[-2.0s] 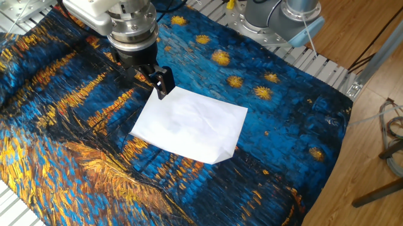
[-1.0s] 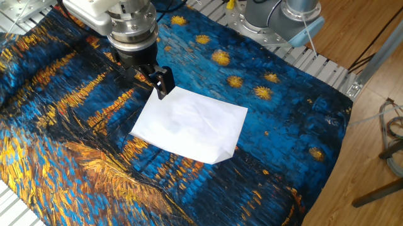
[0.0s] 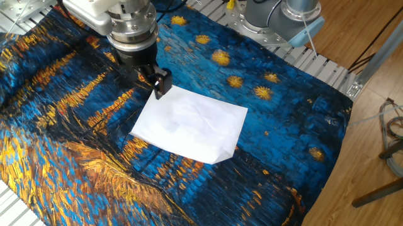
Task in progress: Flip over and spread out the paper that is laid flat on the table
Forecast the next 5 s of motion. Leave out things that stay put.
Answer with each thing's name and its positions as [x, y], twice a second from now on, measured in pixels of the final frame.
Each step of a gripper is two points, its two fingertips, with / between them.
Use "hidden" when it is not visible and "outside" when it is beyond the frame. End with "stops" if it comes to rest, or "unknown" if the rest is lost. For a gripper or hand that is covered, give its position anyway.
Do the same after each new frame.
gripper: [148, 90]/[148, 90] [144, 100]/[143, 100] [145, 103]/[144, 102] [160, 108]/[160, 107] [176, 104]/[176, 104] [182, 105]/[182, 104] [183, 107]/[182, 107] [181, 108]/[180, 108] [191, 103]/[190, 103] [206, 110]/[206, 110] [223, 129]/[223, 129]

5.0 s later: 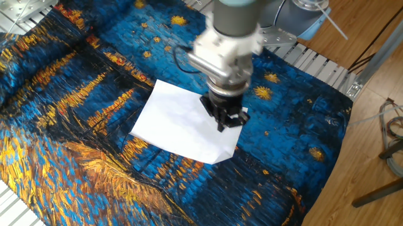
gripper: [223, 128]/[222, 128] [224, 134]/[224, 133] [226, 130]/[226, 130] [227, 134]/[227, 134] [227, 148]/[220, 142] [228, 153]/[216, 145] [228, 156]/[216, 149] [229, 159]/[217, 151] [229, 160]/[218, 153] [226, 160]/[220, 155] [223, 157]/[221, 155]

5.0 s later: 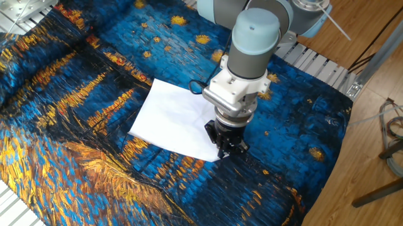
white sheet of paper: [186, 122] [184, 120] [183, 115] [178, 112] [176, 109] [174, 105] [179, 105] [181, 110] [183, 115] [185, 120] [191, 122]
gripper: [223, 156]/[222, 155] [223, 152]/[223, 152] [226, 139]/[226, 139] [222, 122]/[222, 122] [216, 106]/[215, 106] [216, 96]/[216, 96] [223, 90]/[223, 90] [224, 93]/[223, 93] [218, 103]/[218, 103] [215, 102]/[215, 102] [236, 81]/[236, 81]

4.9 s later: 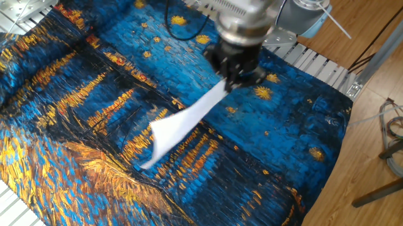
white sheet of paper: [186, 122] [214, 120] [221, 118] [220, 120] [218, 119] [227, 101] [256, 99] [283, 103] [272, 119] [253, 127] [235, 125]
gripper: [228, 88]/[228, 87] [252, 64]/[251, 64] [247, 55]/[246, 54] [234, 60]/[234, 60] [233, 61]/[233, 60] [264, 42]/[263, 42] [295, 33]/[295, 33] [326, 42]/[326, 42] [303, 58]/[302, 58] [241, 63]/[241, 63] [210, 64]/[209, 64]

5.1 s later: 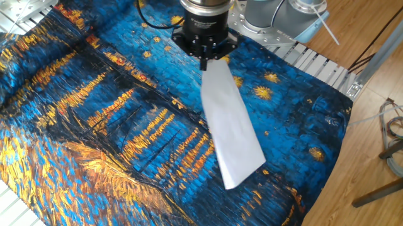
white sheet of paper: [231, 124] [223, 125] [219, 124] [219, 127] [214, 131] [212, 132] [211, 135] [208, 139] [205, 135] [209, 141] [209, 141]
gripper: [205, 64]/[204, 64] [195, 65]/[195, 65] [190, 66]/[190, 66] [187, 74]/[187, 74] [181, 78]/[180, 78] [177, 80]/[176, 80] [175, 87]/[175, 87] [178, 92]/[171, 92] [182, 94]/[169, 93] [179, 86]/[177, 86] [182, 67]/[182, 67]

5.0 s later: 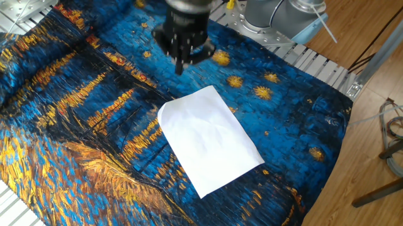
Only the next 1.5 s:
gripper: [180, 72]/[180, 71] [196, 47]/[196, 46] [210, 35]/[210, 35] [208, 33]/[208, 33]

